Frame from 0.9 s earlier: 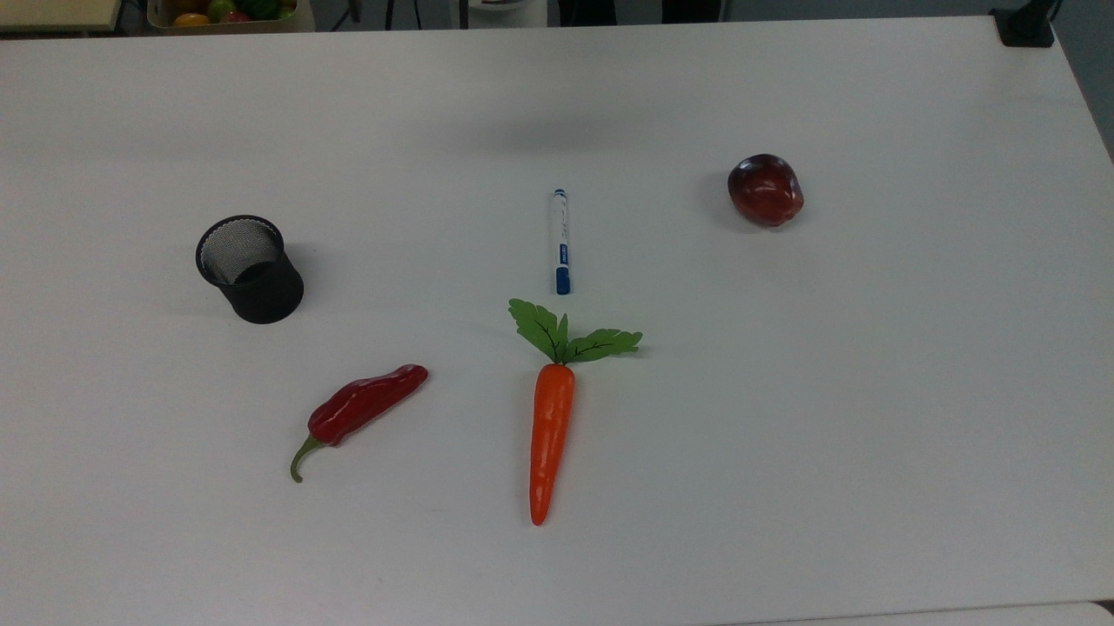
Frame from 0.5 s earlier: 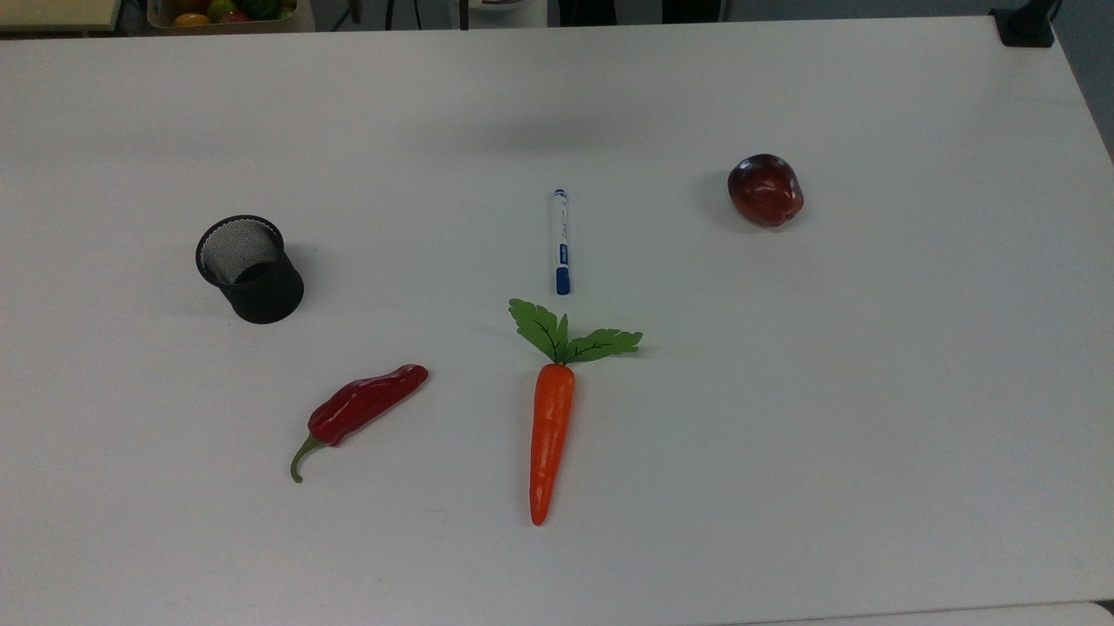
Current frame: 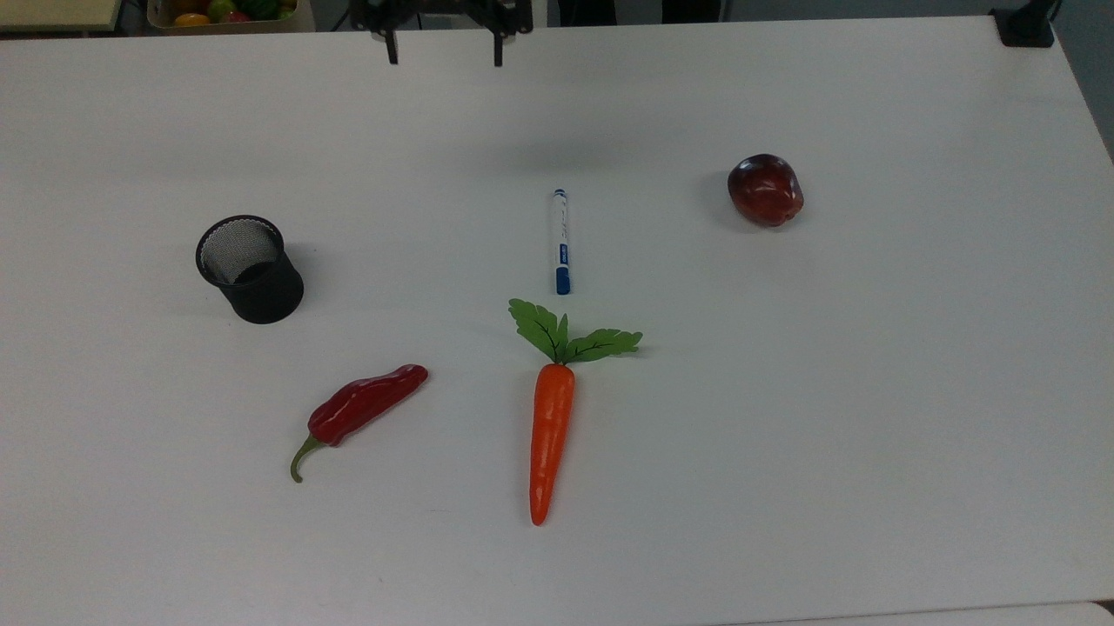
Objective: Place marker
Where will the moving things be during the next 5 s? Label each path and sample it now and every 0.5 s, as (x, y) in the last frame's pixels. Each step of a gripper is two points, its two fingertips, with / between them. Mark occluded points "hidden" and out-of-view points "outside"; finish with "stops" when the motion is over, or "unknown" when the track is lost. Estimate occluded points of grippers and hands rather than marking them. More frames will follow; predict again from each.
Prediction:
white marker with blue cap: (562, 242) (562, 242) (562, 242) (562, 242) (562, 242) (562, 242) (562, 242) (564, 239) (554, 194) (428, 168) (290, 165)
black two-finger gripper: (393, 63)/(498, 64) (486, 160)/(578, 157) (520, 227)/(600, 225) (540, 261)/(587, 259) (547, 270)/(578, 268) (550, 270)/(573, 269) (552, 271)/(571, 271) (554, 269)/(571, 269) (541, 225)/(560, 225) (410, 194)/(429, 200) (266, 191)/(286, 198)

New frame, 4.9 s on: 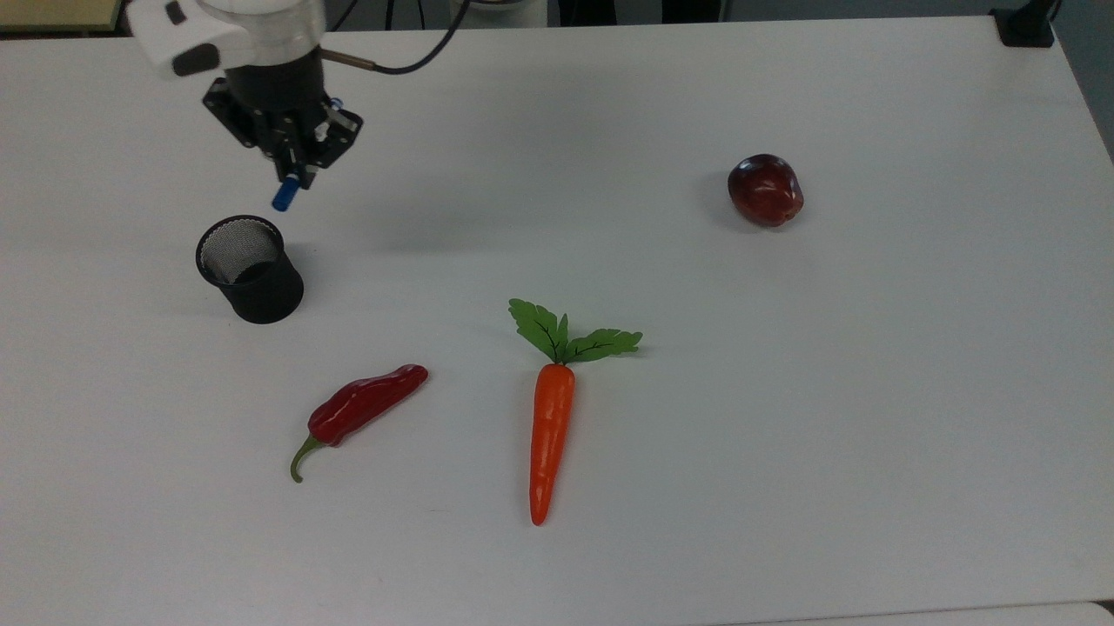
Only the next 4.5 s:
white marker with blue cap: (308, 155) (231, 201) (188, 244) (213, 266) (225, 267) (245, 273) stops
black two-finger gripper: (285, 181)/(305, 188) (202, 226)/(222, 234) (156, 266)/(176, 275) (182, 285)/(202, 294) (181, 282)/(215, 295) (153, 266)/(240, 302) (255, 242)/(350, 270) (357, 193)/(455, 210) (409, 69)/(514, 75) (369, 23)/(475, 26)

